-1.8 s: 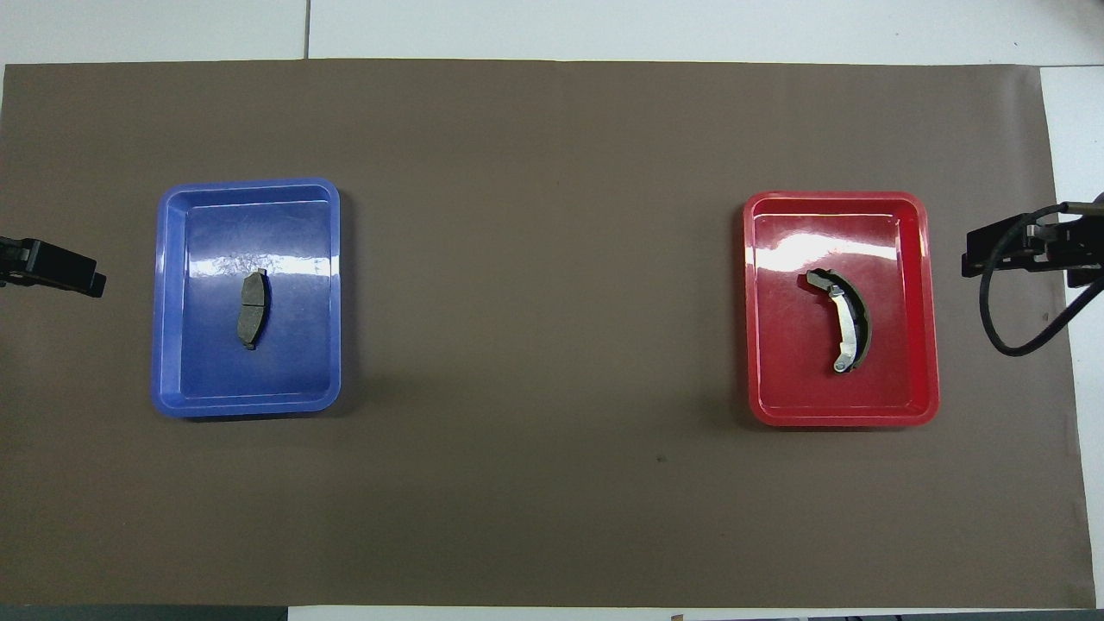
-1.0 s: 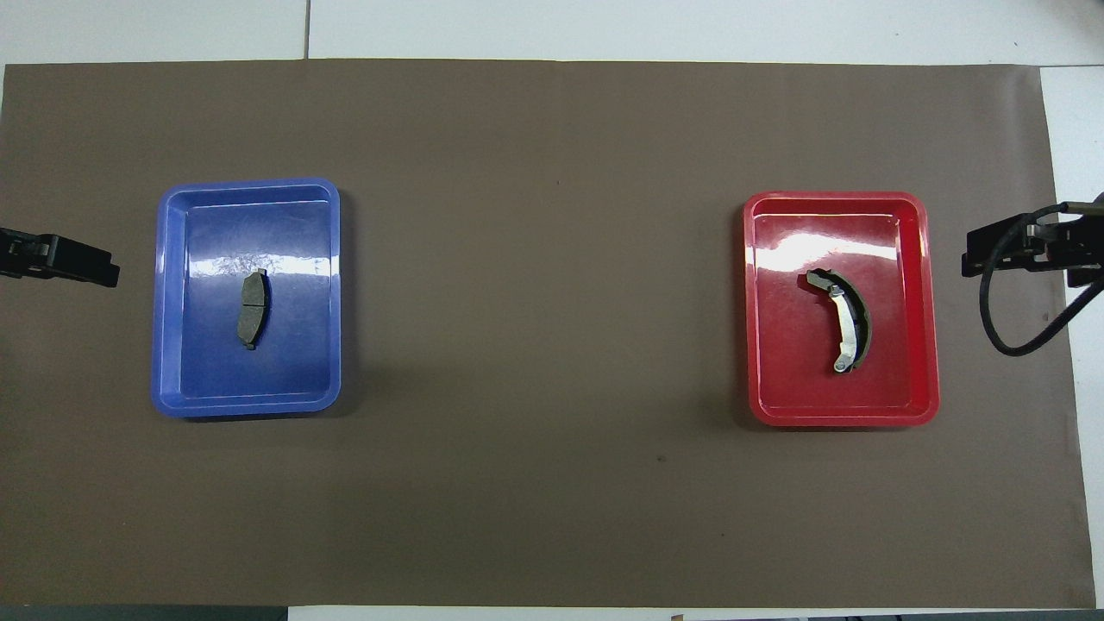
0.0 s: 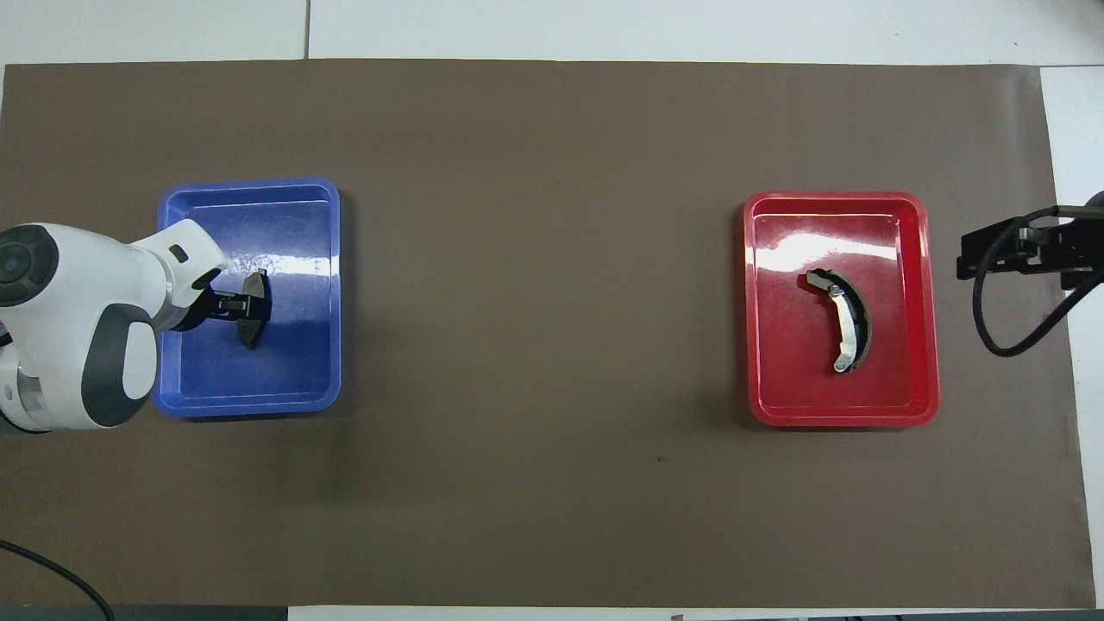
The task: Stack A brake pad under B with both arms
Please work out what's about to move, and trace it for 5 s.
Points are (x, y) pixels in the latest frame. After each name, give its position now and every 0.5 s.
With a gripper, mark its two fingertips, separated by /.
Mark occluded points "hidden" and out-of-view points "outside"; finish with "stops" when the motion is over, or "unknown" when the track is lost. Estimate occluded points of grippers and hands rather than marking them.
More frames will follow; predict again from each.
small dark brake pad: (254, 309) (253, 309) (245, 307) (365, 318) (493, 333) hidden (502, 336) (502, 336) (502, 336) hidden hidden
curved brake shoe: (842, 319) (842, 319) (842, 319) (842, 319) (842, 319) (842, 312) (801, 304) (686, 322) (566, 335) (521, 337) hidden
robot's left gripper: (255, 307)/(196, 303) (269, 308)/(228, 306) (253, 304)/(226, 302) (374, 310)/(346, 309) (500, 326)/(474, 327) (516, 332)/(482, 333) (495, 311)/(433, 314) (311, 290)/(238, 289) (131, 281)/(44, 280) (70, 279)/outside (74, 289)/outside
robot's right gripper: (1065, 276)/(966, 267) (949, 281)/(873, 278) (886, 300)/(823, 306) (877, 309)/(819, 316) (865, 312)/(825, 318) (862, 312)/(834, 312) (828, 303)/(799, 304) (710, 323)/(681, 325) (587, 335)/(557, 334) (544, 336)/(516, 335) (537, 340)/(509, 341)

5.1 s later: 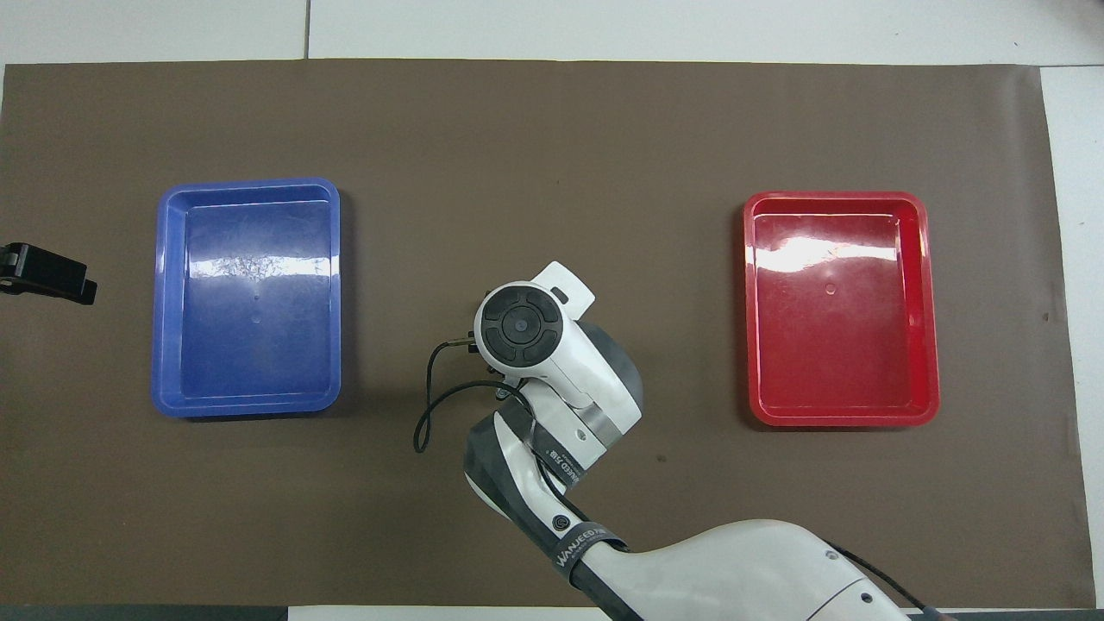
robot's right gripper: (537, 340)/(509, 341) (532, 337)/(505, 338) (532, 337)/(505, 338) (531, 336)/(504, 338) (541, 335)/(492, 337) (584, 302)/(520, 299) (783, 238)/(709, 225) (969, 252)/(883, 238) (1059, 292)/(959, 277) (1059, 282)/(957, 270) (1092, 286)/(990, 286)

